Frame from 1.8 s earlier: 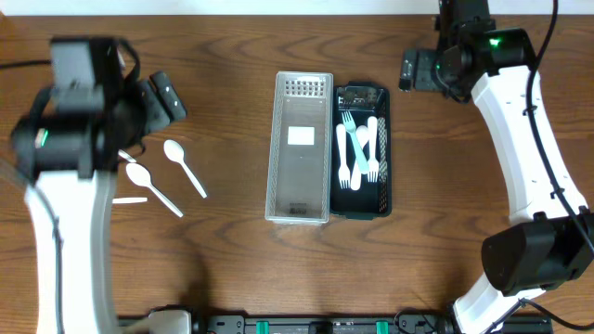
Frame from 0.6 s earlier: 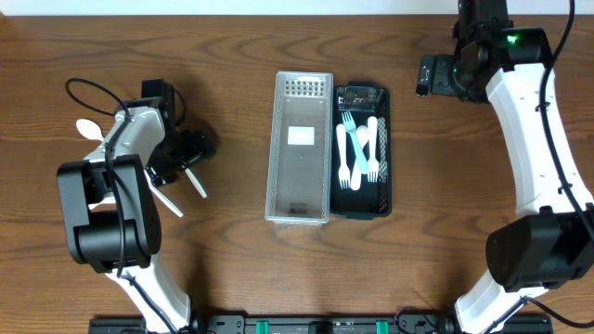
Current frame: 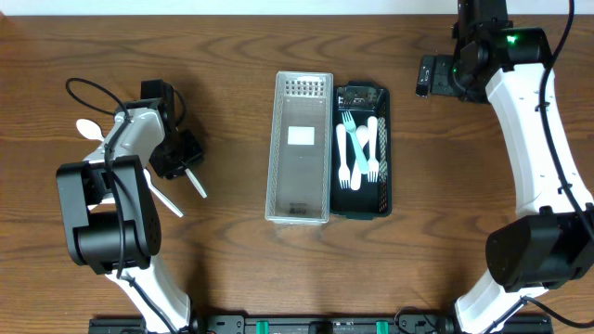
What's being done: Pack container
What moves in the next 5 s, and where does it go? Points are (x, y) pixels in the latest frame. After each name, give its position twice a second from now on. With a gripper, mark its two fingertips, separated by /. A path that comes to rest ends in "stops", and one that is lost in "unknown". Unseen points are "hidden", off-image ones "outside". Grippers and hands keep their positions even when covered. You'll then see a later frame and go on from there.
white plastic spoon: (184, 167) (187, 167) (190, 165) (212, 143) (269, 155) (312, 164) stops
robot's left gripper: (183, 171)/(196, 165) (187, 169)/(193, 166) (189, 168)/(191, 168) (216, 126)/(217, 126) (293, 146)/(302, 146) (259, 101)/(306, 106) (45, 135)/(79, 94) (58, 149)/(82, 111) (73, 152)/(96, 117) (90, 155)/(113, 123) (91, 160)/(116, 128)
robot's right gripper: (425, 84)/(474, 91) (430, 83)/(480, 92) (439, 83)/(489, 93) (450, 82)/(499, 94) (450, 82)/(499, 94) (449, 82)/(498, 94) (449, 84)/(498, 94) (448, 88)/(498, 98) (448, 89)/(498, 99) stops

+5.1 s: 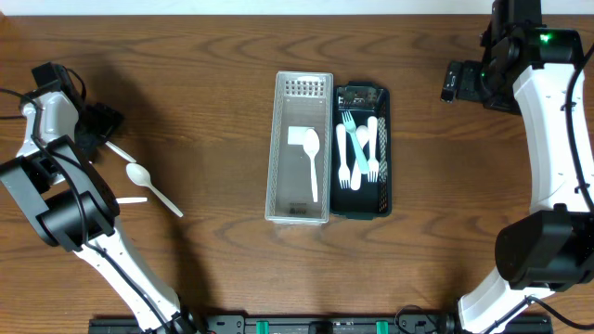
white plastic spoon: (104, 139) (102, 144) (102, 148) (121, 112) (270, 120) (289, 153) (297, 166) stops
robot's left gripper: (92, 161)/(116, 131) (102, 156)/(110, 144) (106, 150)/(106, 149) (119, 109)/(119, 108) (269, 109)/(270, 109) (290, 151)/(307, 152) (229, 120)/(276, 114) (100, 174)/(124, 131) (88, 221)/(90, 178) (97, 225)/(100, 184) (99, 224)/(103, 184)
robot's right gripper: (448, 93)/(498, 104) (448, 96)/(498, 107) (448, 96)/(498, 107) (448, 97)/(498, 106) (448, 100)/(498, 106) (452, 100)/(502, 107) (476, 101)/(527, 112) (479, 102)/(530, 113) (478, 106)/(529, 117) stops

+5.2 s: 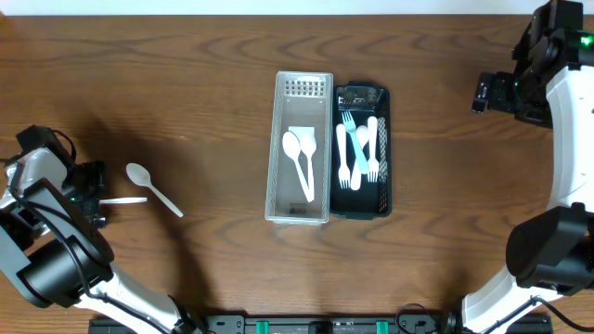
white plastic spoon: (106, 202) (106, 202) (107, 209) (114, 200) (173, 174) (273, 144) (298, 168) (316, 178) stops
robot's left gripper: (100, 225)/(104, 186) (104, 221)/(107, 198) (105, 214)/(106, 207) (110, 210)/(110, 209) (142, 152)/(142, 152) (282, 131)/(283, 131) (289, 152)/(301, 156) (211, 115)/(262, 119) (96, 177)/(135, 144) (126, 192)/(158, 162) (134, 200)/(165, 171)

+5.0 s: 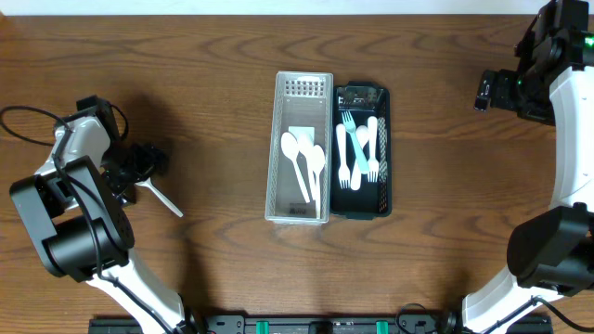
white plastic spoon: (153, 188) (153, 189) (149, 192) (147, 191) (180, 168) (257, 140) (292, 169) (308, 183) stops
robot's left gripper: (134, 200)/(165, 171) (136, 200)/(162, 176) (144, 193)/(150, 188) (146, 193)/(147, 192) (160, 146)/(161, 145) (282, 130)/(283, 130) (287, 156)/(323, 162) (219, 87)/(268, 83) (88, 39)/(135, 14) (102, 85)/(154, 67) (129, 164)/(176, 148)
robot's right gripper: (480, 103)/(531, 115) (480, 103)/(531, 115) (480, 103)/(531, 115) (480, 103)/(531, 115) (480, 103)/(531, 115) (480, 103)/(531, 114) (479, 103)/(530, 114) (474, 53)/(524, 61) outside (502, 20)/(561, 28) (475, 120)/(527, 130)

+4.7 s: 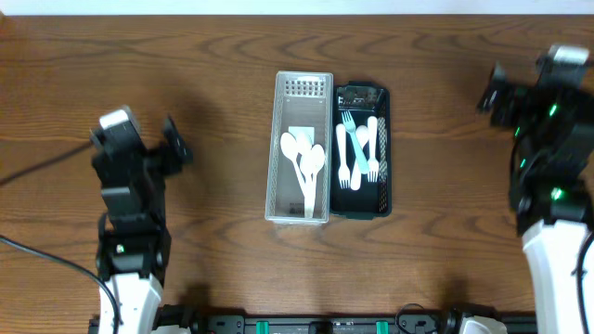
robot's left gripper: (120, 139)/(169, 123) (128, 160)/(176, 145) (132, 163)/(182, 150) (143, 190)/(191, 178) (147, 201)/(195, 190) (147, 201)/(195, 190) (147, 201)/(195, 190) (147, 201)/(195, 190) (147, 201)/(195, 190) (148, 213)/(195, 202) (136, 192)/(186, 182)
robot's right gripper: (491, 75)/(549, 85) (459, 123)/(513, 129) (458, 130)/(513, 137) (444, 179)/(495, 184) (448, 208)/(500, 213) (474, 175)/(532, 185) (459, 174)/(514, 181) (433, 186)/(484, 185) stops

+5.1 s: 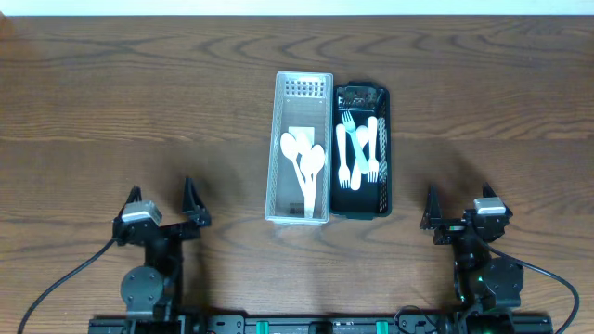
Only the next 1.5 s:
robot's left gripper: (138, 185)/(188, 177) (153, 190)/(201, 185) stops

